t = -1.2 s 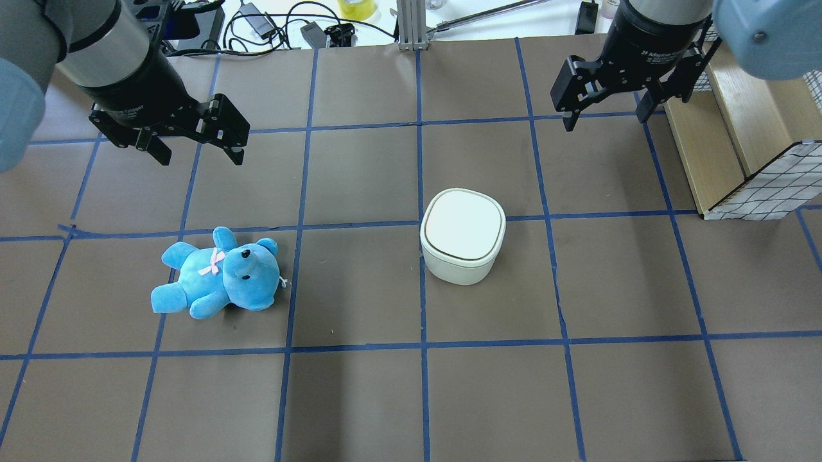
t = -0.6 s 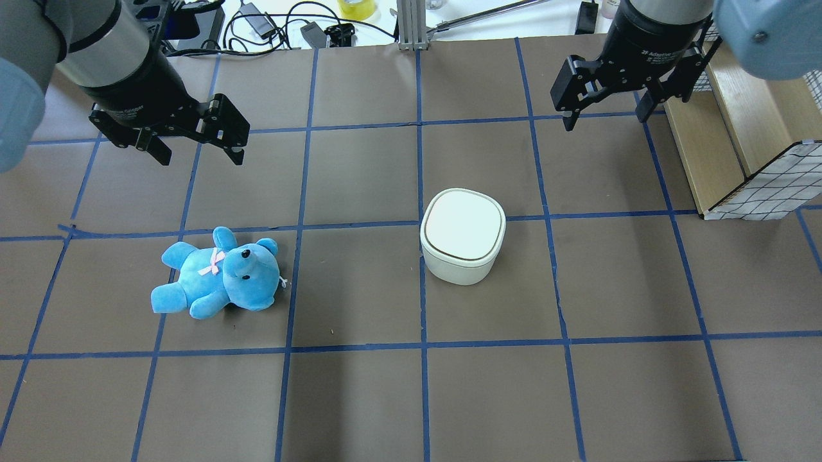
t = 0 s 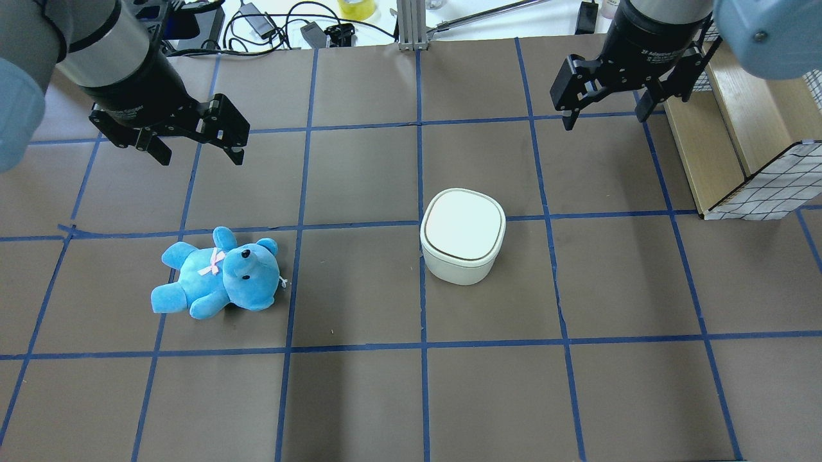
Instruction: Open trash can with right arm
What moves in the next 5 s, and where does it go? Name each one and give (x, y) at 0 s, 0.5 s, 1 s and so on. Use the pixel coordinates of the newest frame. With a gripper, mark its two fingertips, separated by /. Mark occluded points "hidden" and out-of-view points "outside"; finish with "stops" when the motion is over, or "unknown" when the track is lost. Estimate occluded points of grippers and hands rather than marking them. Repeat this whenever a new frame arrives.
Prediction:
robot's right gripper: (569, 123)/(637, 115) (566, 121)/(635, 115) (538, 125)/(607, 124) (474, 172)/(508, 172) (474, 207)/(474, 207) (474, 219)/(474, 219) (474, 228)/(474, 228) (477, 214)/(477, 214) (476, 173)/(492, 174) (491, 141)/(553, 135) (552, 125)/(615, 114)

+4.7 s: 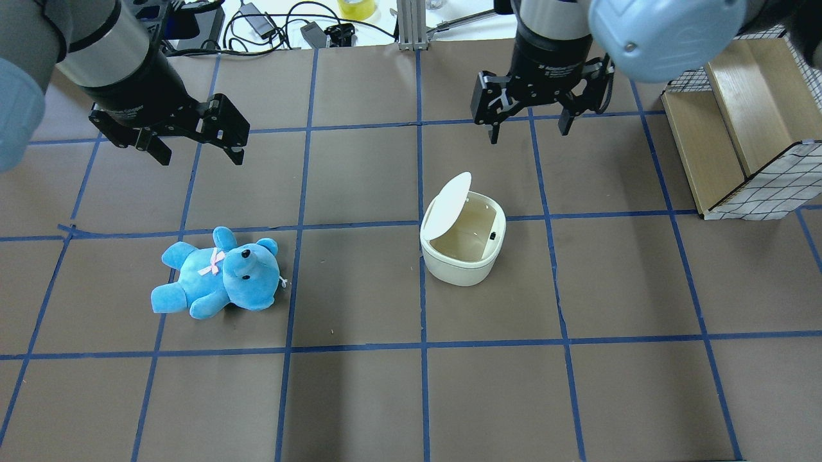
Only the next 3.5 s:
robot's right gripper: (517, 134)/(581, 124) (566, 123)/(630, 112) (579, 141)/(645, 129) (577, 138)/(642, 126) (576, 162)/(642, 151) (573, 152)/(642, 150) (573, 149)/(644, 152) (572, 156)/(643, 158)

